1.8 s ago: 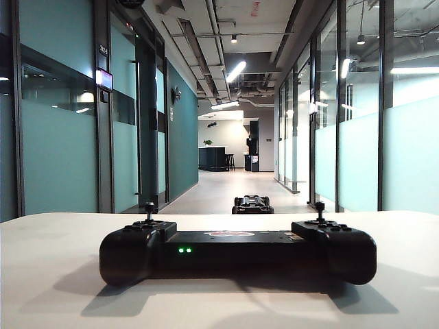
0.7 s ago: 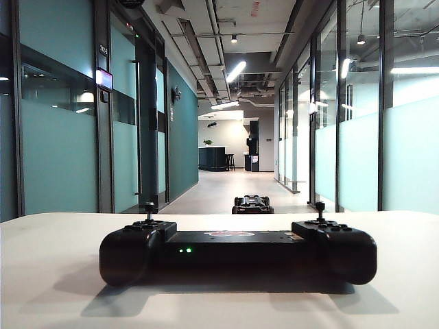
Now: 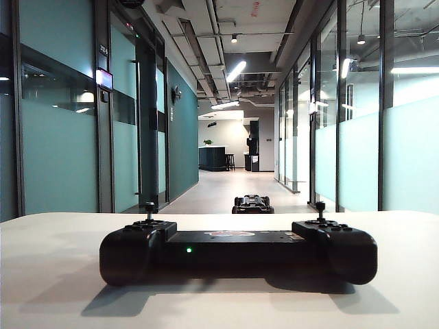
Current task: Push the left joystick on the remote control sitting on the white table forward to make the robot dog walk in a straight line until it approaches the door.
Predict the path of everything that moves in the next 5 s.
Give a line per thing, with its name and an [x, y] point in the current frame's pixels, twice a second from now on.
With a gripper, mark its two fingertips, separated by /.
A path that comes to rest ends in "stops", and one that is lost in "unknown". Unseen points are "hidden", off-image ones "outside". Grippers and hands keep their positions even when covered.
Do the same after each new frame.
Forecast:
black remote control: [238, 252] [238, 252] [238, 252] [238, 252] [238, 252] [238, 252] [238, 252] [237, 256] [243, 250] [251, 248] [257, 249]
robot's left gripper: outside [123, 21]/[123, 21] [129, 33]/[129, 33] [129, 33]/[129, 33] [129, 33]/[129, 33] [130, 33]/[130, 33] [130, 33]/[130, 33] [131, 31]/[131, 31] [133, 29]/[133, 29] [131, 60]/[131, 60] [147, 164]/[147, 164]
robot's right gripper: outside outside [380, 92]/[382, 93] [335, 171]/[394, 183] [311, 229]/[394, 238] [297, 258]/[374, 262] [300, 268]/[363, 272] [314, 270]/[354, 272] [318, 268]/[365, 275] [328, 271]/[378, 280] [331, 272]/[381, 280]

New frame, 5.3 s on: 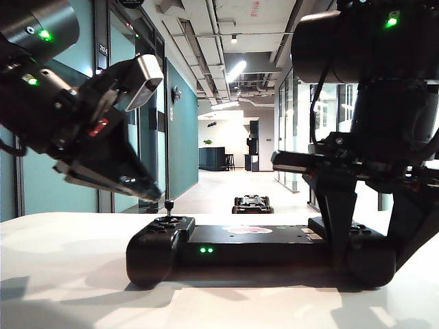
black robot dog: [252, 206] [252, 206] [252, 206] [252, 205] [251, 202] [250, 199] [251, 195] [252, 192] [253, 189] [254, 186] [256, 184]
robot's left gripper: [164, 201]/[164, 201] [181, 208]/[181, 208] [188, 217]/[188, 217] [191, 219]/[191, 219] [191, 219]/[191, 219] [192, 219]/[192, 219] [192, 219]/[192, 219] [192, 219]/[192, 219] [192, 219]/[192, 219] [192, 219]/[192, 219] [190, 120]/[190, 120]

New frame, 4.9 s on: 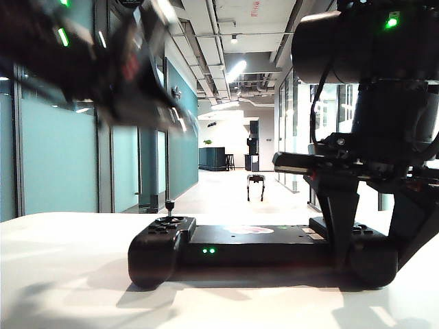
robot's left gripper: [202, 135]/[202, 135] [119, 32]/[119, 32] [108, 31]/[108, 31] outside [31, 20]/[31, 20] [3, 20]/[3, 20] outside outside outside outside outside
robot's right gripper: [338, 273]/[387, 278] [332, 273]/[397, 280] [334, 211]/[396, 212] [369, 86]/[371, 86] [353, 18]/[355, 19] stops

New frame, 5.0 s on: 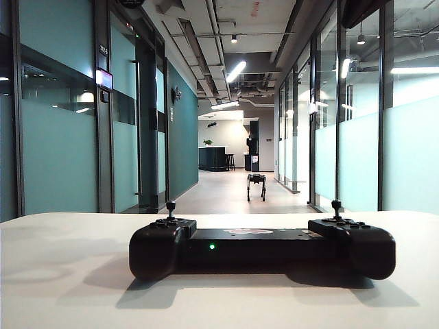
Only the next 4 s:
robot's right gripper: [352, 20]/[354, 21] [352, 20]/[354, 21] [367, 19]/[369, 20] outside outside outside outside outside outside

